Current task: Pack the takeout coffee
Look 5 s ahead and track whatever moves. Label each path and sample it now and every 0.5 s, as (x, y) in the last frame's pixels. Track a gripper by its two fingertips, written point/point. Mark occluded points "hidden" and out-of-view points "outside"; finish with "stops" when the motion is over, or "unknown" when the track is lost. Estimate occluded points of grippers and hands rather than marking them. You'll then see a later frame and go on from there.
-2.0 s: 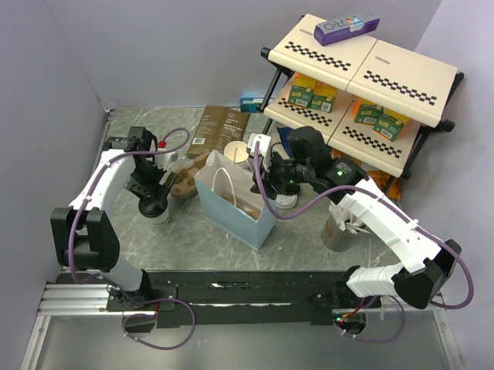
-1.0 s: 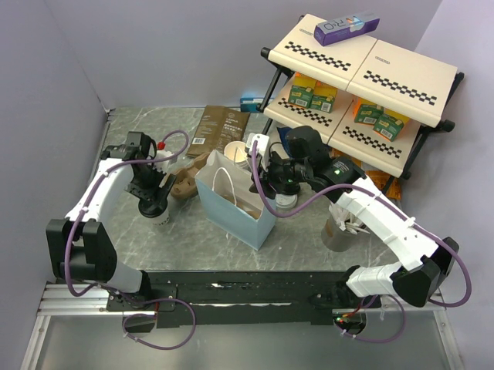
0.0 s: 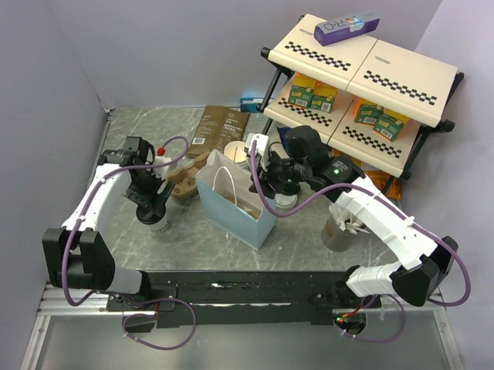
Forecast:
white coffee cup with black lid: (154, 218) (154, 208) (157, 167) (168, 151) (183, 156) (197, 175) (205, 186) (213, 195) (222, 205) (230, 210) (236, 219)
light blue paper bag: (235, 202) (235, 202) (235, 202) (237, 199) (235, 198) (232, 199) (230, 201) (230, 203) (231, 205) (230, 206) (229, 212)
robot's left gripper: (142, 204)/(161, 214) (142, 194)/(162, 204) (138, 156)/(161, 167) (135, 135)/(160, 150) (161, 149)/(177, 173) (168, 168)/(180, 195) (180, 171)/(188, 195) (201, 186)/(204, 211) (209, 190)/(212, 212) (215, 194)/(219, 220) (225, 205)/(226, 231)
robot's right gripper: (249, 189)/(254, 174) (250, 186)/(253, 175) (249, 176)/(249, 176) (247, 171)/(247, 171) (247, 179)/(247, 179) (244, 174)/(244, 174) (239, 178)/(239, 178) (237, 172)/(237, 172) (237, 180)/(237, 180) stops

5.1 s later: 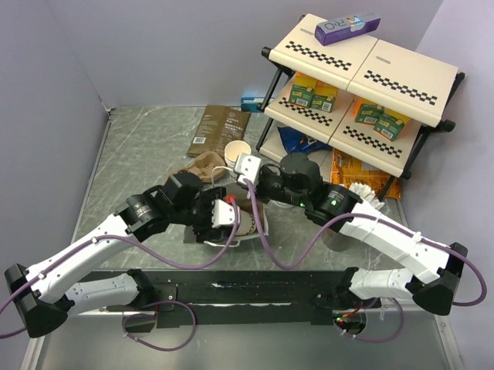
robot's left gripper: (225, 207)/(225, 234) (230, 208)/(227, 235) (232, 209)/(228, 234) (232, 201)/(230, 226) (236, 202)/(235, 227) (242, 211)/(240, 235) (240, 208)/(239, 232) (241, 207)/(240, 231) (245, 205)/(242, 228) (248, 204)/(243, 228) (248, 204)/(244, 227)
robot's right gripper: (237, 182)/(237, 182) (238, 188)/(238, 188) (237, 185)/(237, 185) (240, 189)/(240, 189) (244, 193)/(244, 193) (242, 192)/(242, 192) (240, 197)/(240, 197) (240, 200)/(240, 200) (241, 199)/(241, 199) (244, 192)/(244, 192) (244, 186)/(244, 186)

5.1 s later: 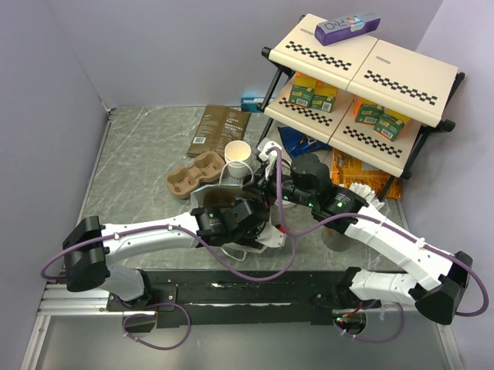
light blue paper bag: (232, 214) (233, 212) (236, 210) (237, 209) (242, 205) (244, 204) (238, 209) stops
robot's left gripper: (248, 204)/(244, 227) (251, 203)/(246, 225) (253, 201)/(247, 223) (254, 198)/(248, 220) (250, 196)/(245, 219) (250, 195)/(246, 218) (252, 199)/(251, 222) (255, 199)/(256, 221) (260, 196)/(261, 219) (261, 197)/(262, 219) (262, 200)/(262, 223)
robot's right gripper: (243, 186)/(243, 186) (245, 187)/(245, 187) (247, 185)/(247, 185) (249, 185)/(249, 185) (256, 178)/(256, 178) (260, 175)/(260, 175) (249, 184)/(249, 184) (248, 186)/(248, 186) (251, 183)/(251, 183) (251, 183)/(251, 183) (248, 186)/(248, 186)

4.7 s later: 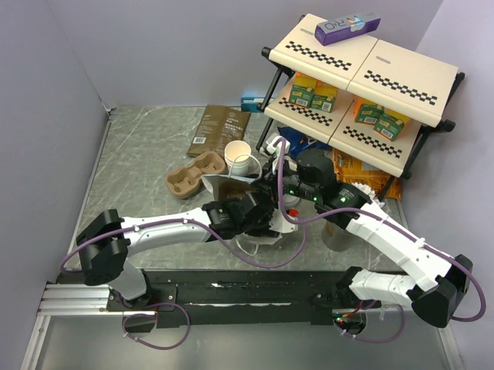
robot's left gripper: (262, 197)/(262, 220) (262, 199)/(262, 224) (262, 202)/(261, 226) (262, 202)/(261, 228) (260, 202)/(259, 230) (259, 202)/(259, 231) (257, 202)/(257, 231) (256, 203)/(256, 232) (255, 206)/(255, 231) (254, 205)/(254, 232) (257, 211)/(257, 220)

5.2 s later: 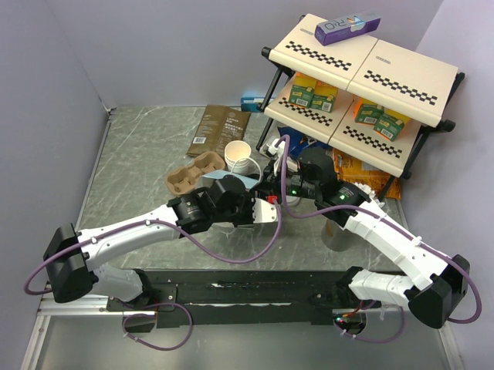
light blue paper bag: (233, 201) (235, 200) (237, 199) (239, 199) (237, 200) (239, 194) stops
robot's left gripper: (260, 206)/(260, 214) (261, 207)/(261, 211) (267, 205)/(267, 209) (269, 208)/(269, 210) (264, 203)/(264, 222) (261, 188)/(263, 211) (259, 186)/(263, 213) (238, 143)/(255, 172) (194, 170)/(215, 190) (202, 189)/(207, 194) (206, 188)/(206, 188)
robot's right gripper: (251, 190)/(251, 190) (252, 188)/(252, 188) (256, 187)/(256, 187) (257, 186)/(257, 186) (253, 181)/(253, 181) (255, 179)/(255, 179) (255, 178)/(255, 178) (256, 180)/(256, 180) (256, 181)/(256, 181) (256, 181)/(256, 181) (256, 173)/(263, 164)

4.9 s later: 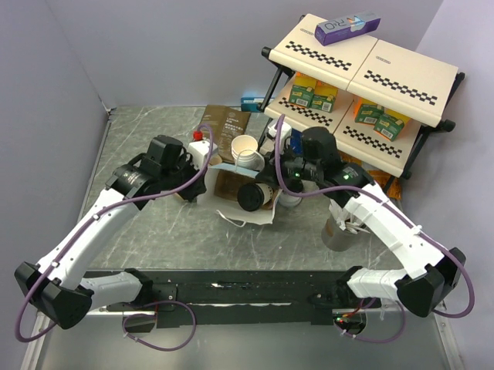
white coffee cup with black lid: (255, 196) (253, 199) hidden hidden hidden (252, 214) (249, 211) hidden hidden hidden hidden
robot's left gripper: (206, 190)/(206, 190) (208, 185)/(208, 185) (210, 187)/(210, 187) (207, 191)/(207, 191) (204, 198)/(204, 198) (203, 199)/(203, 199) (199, 200)/(199, 200) (199, 200)/(199, 200) (199, 200)/(199, 200) stops
robot's right gripper: (256, 177)/(260, 172) (247, 169)/(247, 169) (242, 200)/(242, 200) (236, 205)/(236, 205) (238, 204)/(238, 204) (234, 201)/(234, 201) (236, 203)/(236, 203) (241, 204)/(241, 204) (247, 202)/(247, 202) (258, 197)/(258, 197) (259, 201)/(259, 201)

